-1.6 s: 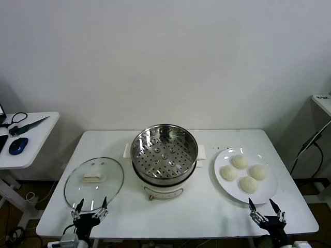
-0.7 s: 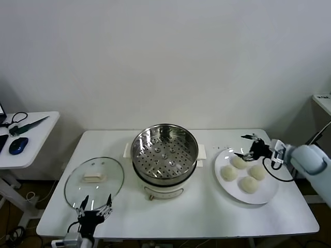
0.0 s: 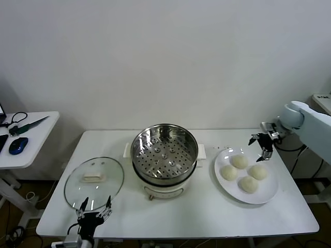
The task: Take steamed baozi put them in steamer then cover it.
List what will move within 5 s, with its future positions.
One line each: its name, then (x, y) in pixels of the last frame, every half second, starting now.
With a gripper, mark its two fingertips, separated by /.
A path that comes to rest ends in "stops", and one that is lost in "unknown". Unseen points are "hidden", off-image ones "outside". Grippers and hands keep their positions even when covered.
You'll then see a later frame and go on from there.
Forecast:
white baozi: (240, 162) (240, 161) (239, 160) (239, 160) (215, 134) (179, 129) (165, 139) (164, 140) stops
robot's left gripper: (88, 198)/(110, 196) (88, 200)/(110, 197) (87, 201)/(109, 198) (88, 201)/(110, 199) (90, 200)/(111, 198) (89, 200)/(110, 198) (88, 201)/(110, 199) (88, 202)/(110, 199) (89, 202)/(111, 199) (89, 202)/(111, 199) (88, 205)/(110, 202)
robot's right gripper: (251, 148)/(258, 165) (244, 152)/(250, 168) (241, 156)/(245, 170) (239, 150)/(243, 162) (205, 115)/(216, 126) (164, 133)/(179, 137) (158, 139)/(173, 141) (156, 140)/(174, 142) (186, 123)/(204, 133) (233, 147)/(241, 165) (234, 163)/(239, 180)

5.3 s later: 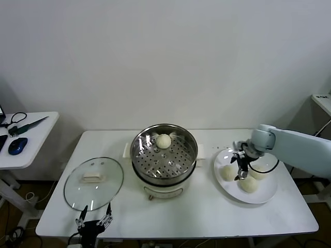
white baozi: (229, 173) (228, 173) (224, 147) (176, 128) (155, 145) (147, 153) stops
white baozi: (249, 184) (249, 184) (249, 184) (249, 184) (249, 184) (249, 184) (249, 184) (249, 184) (249, 184) (247, 182) (236, 169)
robot's right gripper: (232, 165)/(235, 182) (229, 167)/(231, 181) (220, 134)/(223, 148) (170, 126)/(173, 141) (149, 144)/(152, 159) (146, 147)/(149, 165) (192, 133)/(198, 151) (246, 159)/(253, 178) (252, 175)/(258, 193) (248, 179)/(252, 194) (238, 153)/(244, 166)

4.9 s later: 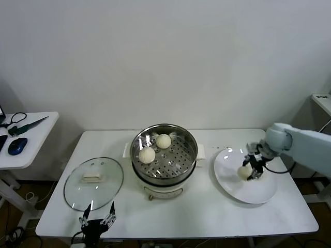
white baozi: (245, 173) (202, 156) (169, 159) (163, 171) stops
white baozi: (258, 172) (258, 172) (258, 172) (258, 172) (258, 172) (258, 172) (258, 172) (257, 172) (251, 161) (240, 144) (200, 136)
robot's right gripper: (243, 163)/(248, 177) (195, 127)/(207, 138) (162, 159)/(178, 163) (156, 173)/(173, 174) (166, 152)/(186, 157) (232, 134)/(246, 150) (259, 153)/(267, 171) (260, 163)/(266, 180) (258, 165)/(262, 179) (245, 142)/(249, 155) (193, 125)/(197, 140)

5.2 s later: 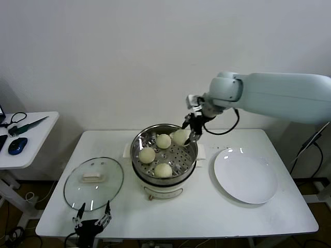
white baozi: (180, 137) (179, 151) (180, 154) stops
robot's left gripper: (85, 203)/(108, 201) (85, 204)/(109, 201) (85, 204)/(109, 201) (81, 202)/(104, 199) (81, 193)/(105, 192) (79, 183)/(103, 184) (66, 173)/(88, 181) (80, 174)/(89, 184) (85, 168)/(89, 179) (85, 165)/(88, 173) (87, 170)/(88, 171)
robot's right gripper: (183, 132)/(186, 147) (181, 145)/(183, 160) (183, 146)/(185, 162) (182, 128)/(182, 147) (207, 101)/(195, 116) (242, 110)/(224, 119) (261, 169)/(242, 172) (257, 193)/(237, 195) (257, 205)/(236, 206) stops

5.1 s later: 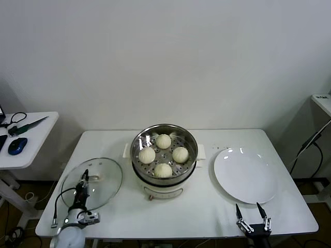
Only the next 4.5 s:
glass lid with white handle: (92, 184) (110, 169) (128, 154) (143, 146) (152, 148) (160, 150) (164, 150) stops
robot's left gripper: (87, 169)/(87, 170) (77, 149)/(77, 151) (98, 126)/(99, 127) (146, 128)/(146, 129) (161, 133)/(161, 134) (160, 133)/(160, 134) (158, 135)/(159, 138) (158, 135)/(163, 147) (134, 136)/(153, 149) (96, 158)/(119, 161)
robot's right gripper: (255, 205)/(234, 206) (256, 202)/(235, 204) (254, 199)/(233, 201) (257, 197)/(236, 199) (262, 198)/(241, 199) (262, 199)/(241, 200) (263, 199)/(241, 200) (265, 199)/(243, 198) (262, 194)/(240, 194) (258, 192)/(236, 194)

